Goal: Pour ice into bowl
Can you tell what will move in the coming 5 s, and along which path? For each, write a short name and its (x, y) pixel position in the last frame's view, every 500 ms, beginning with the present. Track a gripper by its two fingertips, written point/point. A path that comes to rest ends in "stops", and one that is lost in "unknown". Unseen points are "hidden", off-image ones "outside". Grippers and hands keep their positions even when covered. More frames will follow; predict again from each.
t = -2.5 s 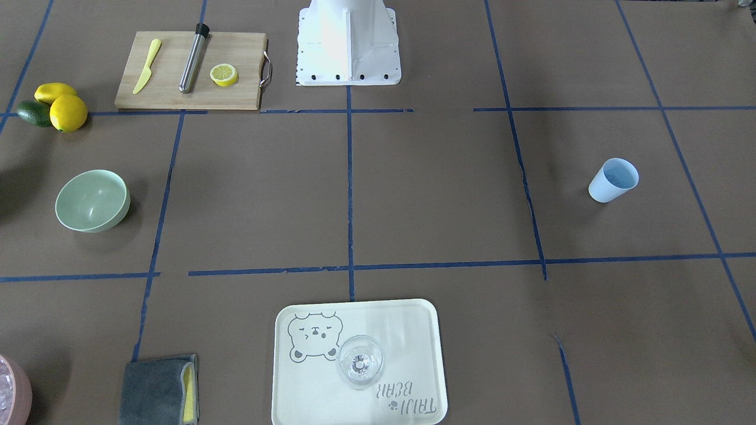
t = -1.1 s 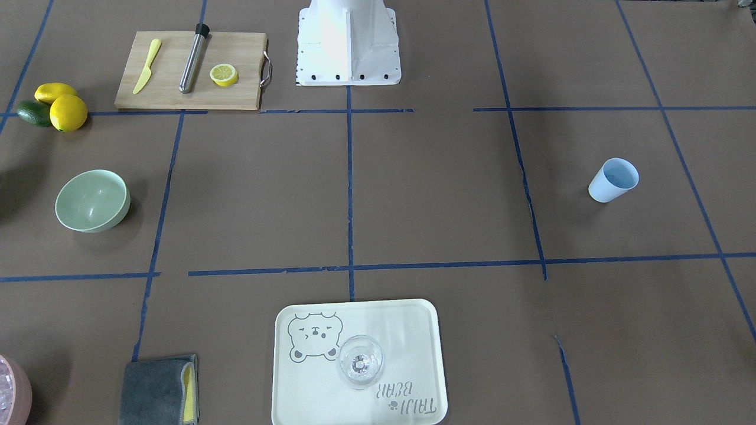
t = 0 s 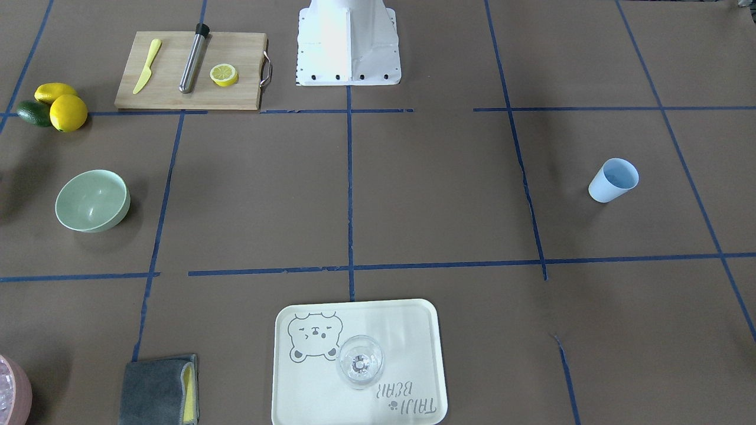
green bowl: (92, 201) (92, 201) (92, 201) (92, 201) (95, 201) (99, 202) (120, 201) (156, 198) (217, 194) (316, 190) (343, 195)
robot's right gripper: outside (6, 153)/outside (61, 175)/(16, 185) (72, 199)/(35, 205) (72, 204)/(56, 207) (71, 206)/(62, 208) (72, 206)/(70, 206) (105, 203)/(104, 203) (200, 200)/(199, 200) (291, 192)/(289, 192) (313, 195)/(311, 195)

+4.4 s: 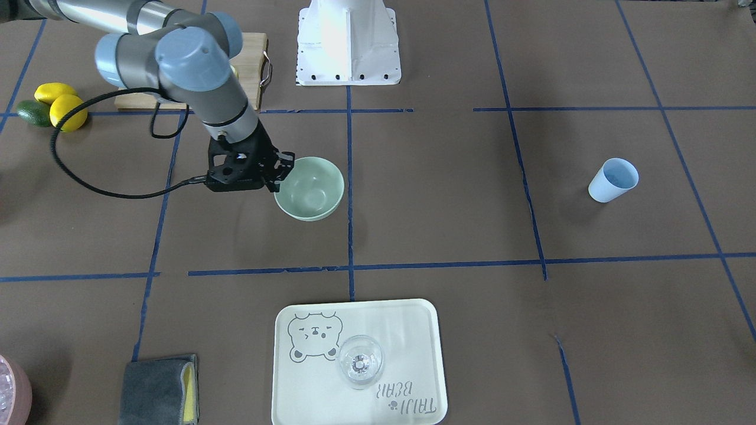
green bowl: (310, 189) (340, 194) stops
robot's left gripper: outside outside outside outside outside outside outside/(712, 157) (727, 167)/(682, 144) (726, 168)/(678, 153) (695, 172)/(649, 164) (673, 170)/(630, 167)
robot's right gripper: (275, 192)/(274, 192) (311, 195)/(310, 195) (317, 194)/(311, 194) (313, 207)/(279, 207) (189, 238)/(137, 247) outside outside outside outside outside outside

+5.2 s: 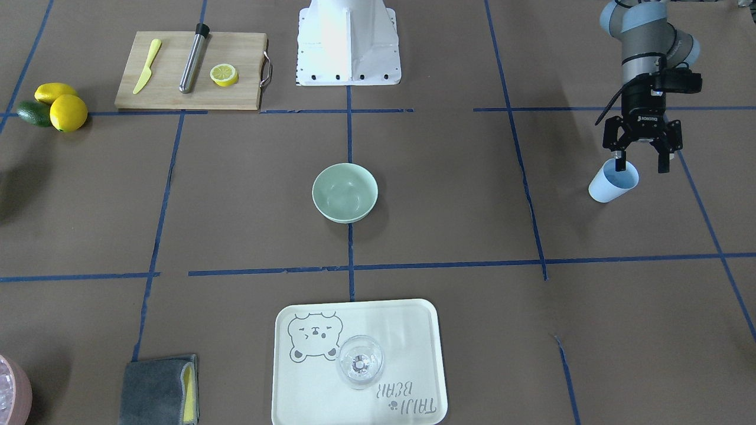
light blue cup: (613, 181) (613, 181) (613, 181) (613, 181) (613, 181) (613, 181) (613, 181) (611, 179) (602, 175) (576, 170) (549, 166)
robot's left gripper: (662, 169)/(621, 167) (649, 170)/(608, 170) (644, 173)/(604, 174) (629, 179)/(591, 181) (624, 182)/(586, 183) (625, 183)/(587, 184) (627, 183)/(590, 184) (620, 186)/(593, 187) (617, 182)/(588, 181) (592, 177)/(559, 175) (536, 176)/(503, 172)

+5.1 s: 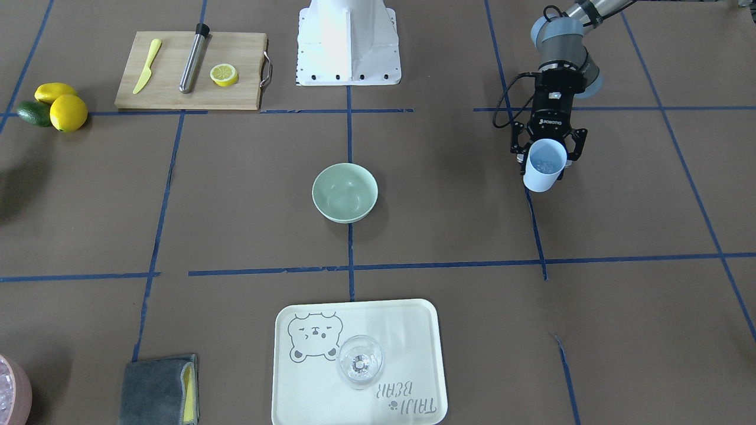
light blue cup: (545, 165) (470, 171) (433, 177) (418, 183) (403, 189) (396, 188) (394, 183) (392, 179) (391, 175) (397, 171) (424, 167)
ice cubes: (543, 169) (469, 175) hidden hidden hidden hidden (341, 197) stops
robot's left gripper: (525, 177)/(491, 173) (446, 186)/(415, 185) (409, 190)/(385, 191) (398, 186)/(384, 190) (396, 188)/(394, 195) (400, 194)/(406, 201) (394, 185)/(407, 194) (389, 178)/(403, 188) (391, 174)/(401, 185) (396, 176)/(392, 187) (404, 176)/(381, 173)

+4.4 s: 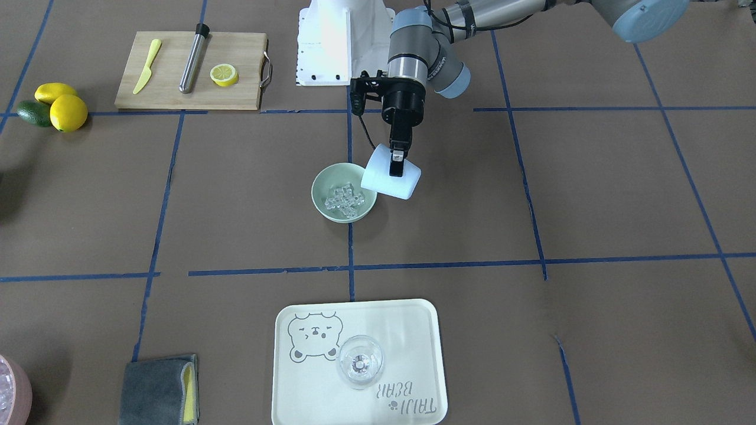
light blue cup: (391, 172) (418, 168) (446, 163) (502, 167) (565, 174) (625, 181) (634, 186) (636, 189) (632, 191) (623, 191) (619, 191)
robot's left gripper: (395, 174)/(395, 186) (400, 178)/(379, 178) (446, 176)/(415, 166) (540, 178)/(506, 170) (612, 182)/(579, 178) (634, 189)/(603, 187) (643, 194)/(613, 194) (645, 197)/(615, 196) (644, 198)/(614, 198) (630, 198)/(601, 197) (629, 197)/(599, 196)

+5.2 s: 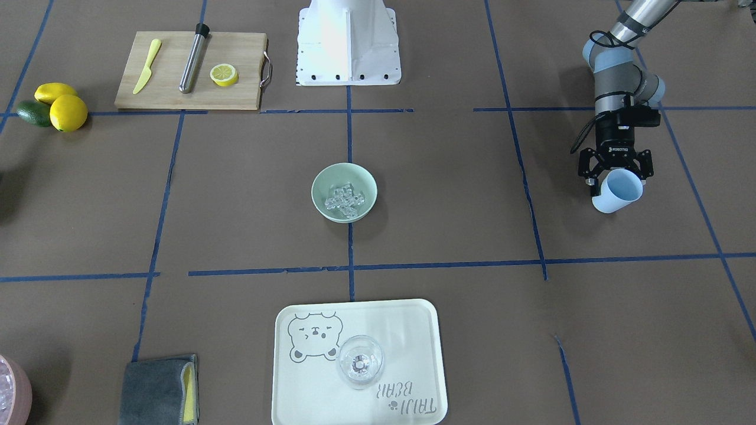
robot's left gripper: (633, 195)/(597, 194) (642, 190)/(602, 189) (650, 180)/(610, 178) (676, 196)/(626, 189) outside/(727, 205) outside outside outside stops
robot's right gripper: outside outside outside outside outside outside outside (26, 164)/outside (195, 157)/(144, 169) (289, 177)/(243, 178) (320, 201)/(279, 201)

